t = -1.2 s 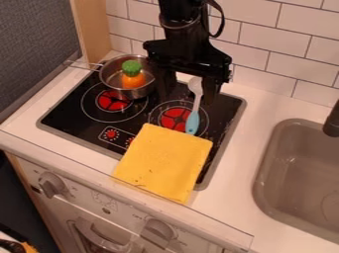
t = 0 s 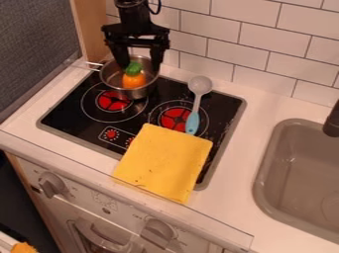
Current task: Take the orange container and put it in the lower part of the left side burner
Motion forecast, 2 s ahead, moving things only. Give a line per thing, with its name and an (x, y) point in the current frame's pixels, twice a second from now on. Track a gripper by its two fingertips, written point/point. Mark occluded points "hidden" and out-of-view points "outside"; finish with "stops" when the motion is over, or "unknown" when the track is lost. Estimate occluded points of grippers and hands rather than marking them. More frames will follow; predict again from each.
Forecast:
orange container with green lid: (134, 76) (138, 75) (141, 74) (119, 57) (87, 101)
black robot gripper: (125, 68)/(156, 71) (127, 73)/(155, 75) (129, 78)/(155, 79) (105, 58)/(132, 60) (73, 104)/(99, 105)

